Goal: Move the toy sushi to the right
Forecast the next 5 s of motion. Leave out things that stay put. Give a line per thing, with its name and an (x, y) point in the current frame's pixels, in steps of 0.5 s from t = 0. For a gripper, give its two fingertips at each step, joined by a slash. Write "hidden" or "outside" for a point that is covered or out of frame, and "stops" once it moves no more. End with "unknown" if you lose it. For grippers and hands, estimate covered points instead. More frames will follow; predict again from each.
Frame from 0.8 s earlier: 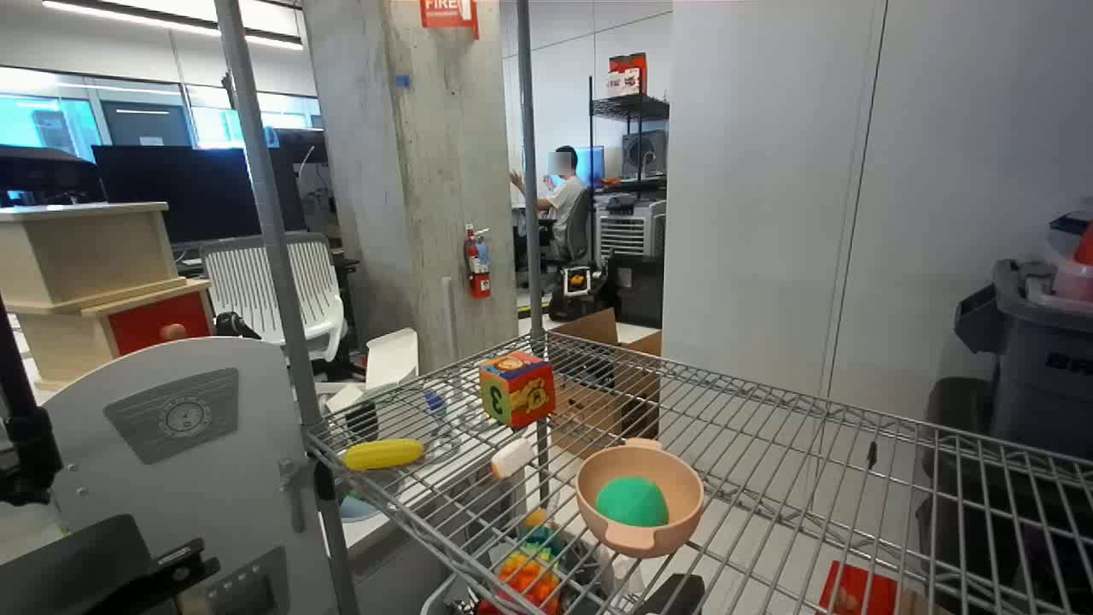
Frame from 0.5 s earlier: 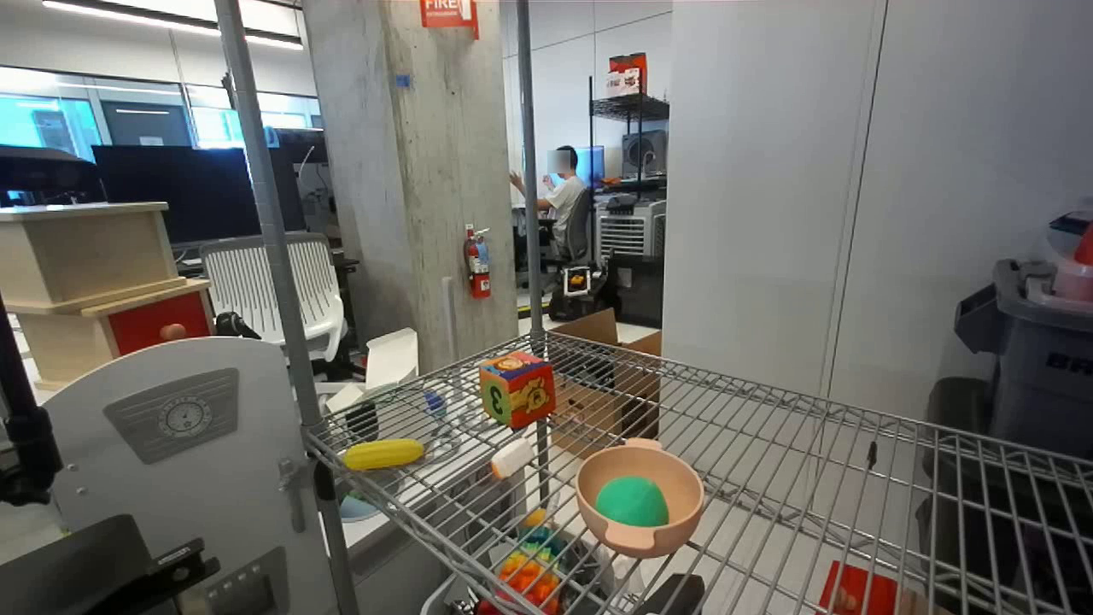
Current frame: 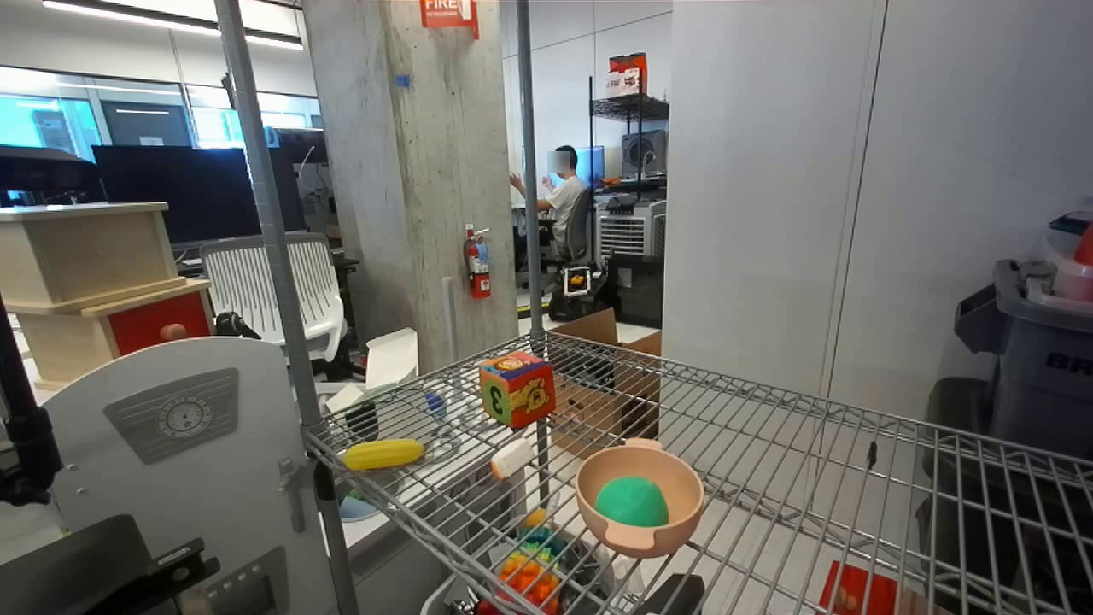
orange and white toy sushi: (511, 458) (511, 458) (511, 458) (511, 458) (511, 458) (510, 458) (509, 460) (513, 444) (517, 429) (529, 409) (650, 309)
gripper: outside (13, 18)/(68, 39) (389, 229)/(388, 194) (531, 349)/(528, 304) (546, 425)/(551, 385) (507, 468)/(516, 431) (504, 469)/(513, 434) (520, 483)/(526, 448) (525, 472)/(528, 455) (542, 424)/(544, 412) (647, 277)/(649, 268)

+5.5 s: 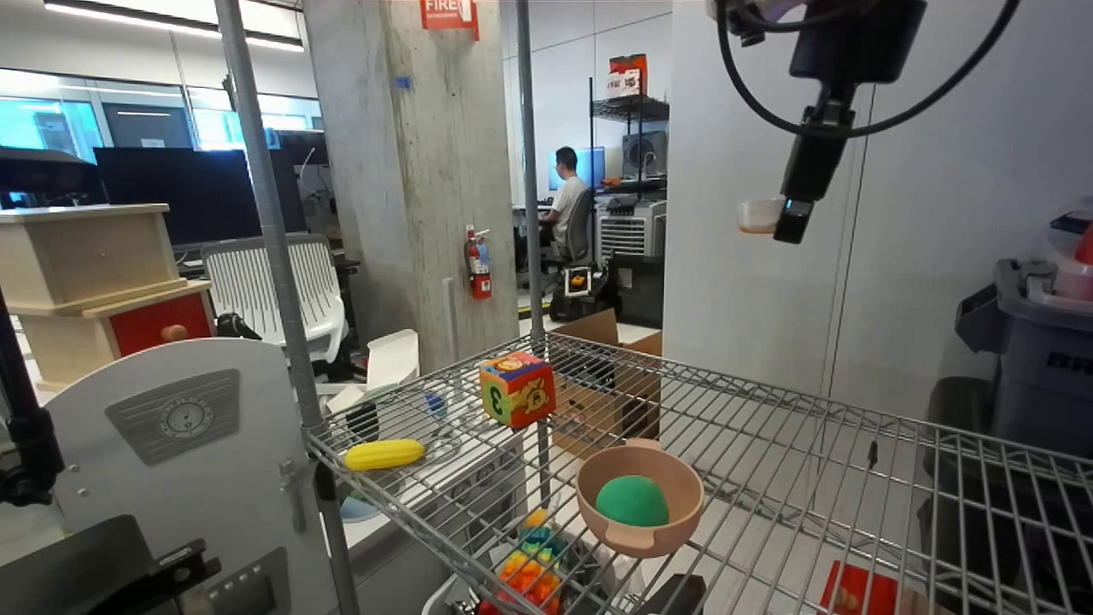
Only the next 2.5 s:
orange and white toy sushi: (763, 215) (806, 323) (849, 430) (845, 504) (827, 535) (832, 535)
gripper: (787, 243)/(788, 234) (841, 360)/(842, 345) (898, 467)/(899, 447) (901, 547)/(905, 525) (894, 557)/(904, 514) (853, 474)/(862, 438)

